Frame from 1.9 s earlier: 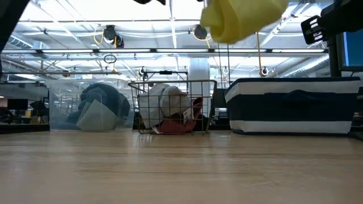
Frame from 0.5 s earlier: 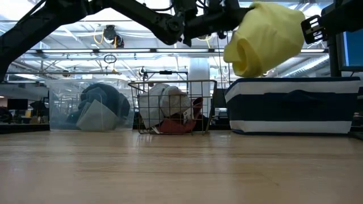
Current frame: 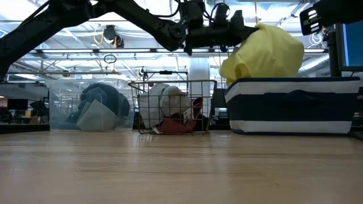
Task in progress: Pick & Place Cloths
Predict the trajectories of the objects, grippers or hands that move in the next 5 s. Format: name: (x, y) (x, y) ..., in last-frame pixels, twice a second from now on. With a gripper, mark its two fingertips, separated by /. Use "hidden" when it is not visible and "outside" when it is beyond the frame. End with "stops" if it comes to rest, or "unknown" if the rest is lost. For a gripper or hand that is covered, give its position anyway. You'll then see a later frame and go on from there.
yellow cloth: (264, 58) (266, 69) (270, 77) (274, 84) (274, 87) (274, 91) (273, 93) (275, 100) stops
robot's left gripper: (258, 28)/(258, 28) (258, 40)/(260, 38) (253, 29)/(259, 24) (233, 36)/(238, 31) (216, 27)/(221, 22) (187, 20)/(191, 13) (182, 2)/outside outside outside (176, 2)/outside (170, 12)/(171, 3)
robot's right gripper: (316, 7)/(316, 7) (316, 6)/(316, 6) (292, 24)/(292, 24) (272, 51)/(272, 51) (252, 71)/(252, 71) (257, 86)/(257, 86) (256, 75)/(256, 75) (262, 87)/(262, 87) (263, 92)/(263, 92) (263, 64)/(263, 64) (260, 52)/(260, 52)

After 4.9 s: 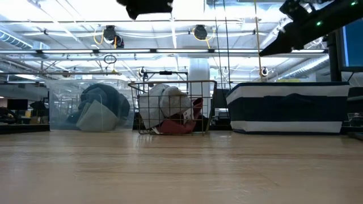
robot's left gripper: (173, 8)/outside (141, 24)/(140, 15) (125, 46)/(125, 39) (128, 53)/(128, 46) (111, 52)/(107, 43) (109, 47)/(104, 39) (100, 45)/(95, 37) (94, 49)/(86, 42) stops
robot's right gripper: (261, 54)/(261, 54) (270, 42)/(270, 42) (286, 33)/(286, 33) (298, 37)/(298, 37) (297, 46)/(297, 46) (298, 57)/(298, 57) (298, 57)/(298, 57) (298, 56)/(298, 56) (294, 61)/(294, 61) (292, 51)/(292, 51) (294, 55)/(294, 55)

